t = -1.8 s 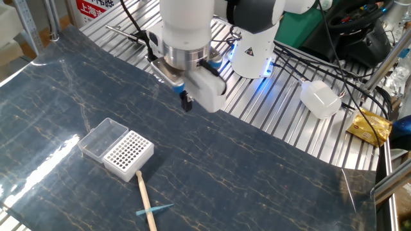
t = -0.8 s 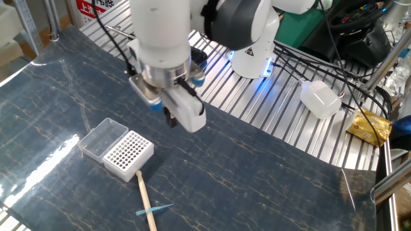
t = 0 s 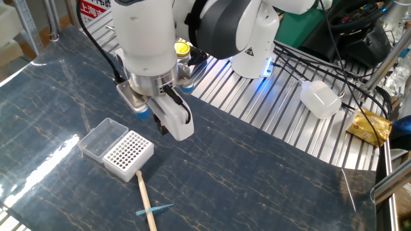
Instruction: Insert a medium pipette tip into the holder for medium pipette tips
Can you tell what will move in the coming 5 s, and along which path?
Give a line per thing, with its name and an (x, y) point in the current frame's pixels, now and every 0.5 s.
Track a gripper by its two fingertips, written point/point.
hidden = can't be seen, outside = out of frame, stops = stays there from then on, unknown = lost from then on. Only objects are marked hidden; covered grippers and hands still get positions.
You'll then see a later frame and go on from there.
gripper: (163, 132)/(163, 132) (163, 132)/(163, 132) (165, 132)/(165, 132) (165, 132)/(165, 132) (166, 139)/(166, 139) (165, 144)/(165, 144) (161, 157)/(161, 157) (152, 168)/(152, 168) (146, 174)/(146, 174) (142, 183)/(142, 183) (140, 189)/(140, 189)

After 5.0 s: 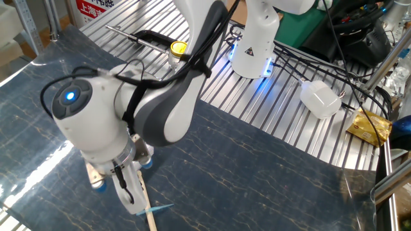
gripper: (140, 188)/(140, 188) (140, 190)/(140, 190) (140, 191)/(140, 191) (140, 191)/(140, 191) (141, 191)/(141, 191) (142, 198)/(142, 198) (143, 203)/(143, 203) (139, 208)/(139, 208) (139, 211)/(139, 211) stops

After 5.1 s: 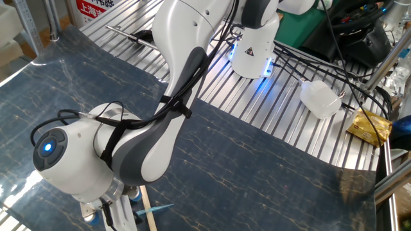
gripper: (138, 213)/(138, 213) (138, 213)/(138, 213) (134, 199)/(143, 228) (135, 201)/(143, 230) (137, 202)/outside (137, 201)/outside (137, 201)/(145, 230) (137, 201)/(145, 230) (137, 201)/(145, 230) (140, 212)/(142, 219) (139, 209)/(139, 209)

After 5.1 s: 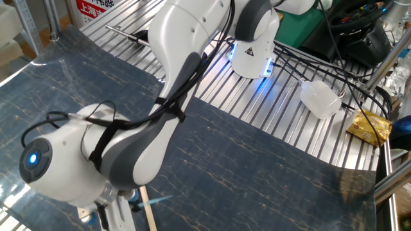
blue pipette tip: (146, 203) (144, 195) (143, 192) (136, 183) (130, 175) hidden hidden hidden hidden hidden hidden
blue pipette tip: (159, 200) (156, 192) (155, 189) (148, 180) (141, 173) (137, 168) hidden hidden hidden (161, 181) (162, 181)
gripper: (138, 206)/(139, 207) (136, 199)/(136, 199) (135, 194)/(135, 195) (128, 186)/(129, 186) (123, 180)/(124, 181) (118, 175)/(119, 175) (113, 172)/(113, 173) (109, 172)/(109, 172) stops

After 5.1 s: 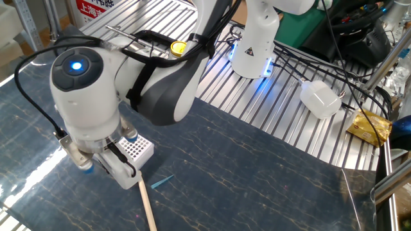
gripper: (109, 169)/(110, 169) (110, 168)/(110, 169) (111, 167)/(112, 168) (112, 167)/(112, 168) (110, 164)/(111, 164) (109, 159)/(110, 159) (108, 152)/(109, 152) (113, 141)/(114, 141) (116, 141)/(116, 142) (113, 145)/(114, 145) (113, 150)/(114, 151)

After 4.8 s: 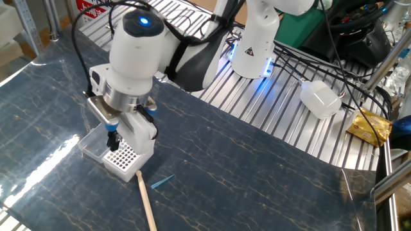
blue pipette tip: (119, 148) (120, 151) (120, 153) (121, 153) (121, 153) (121, 153) (122, 154) stops
gripper: (113, 148)/(113, 148) (114, 151)/(114, 152) (114, 153)/(114, 154) (115, 154)/(116, 154) (115, 154)/(116, 154) (116, 153)/(116, 154) (117, 153)/(117, 154) stops

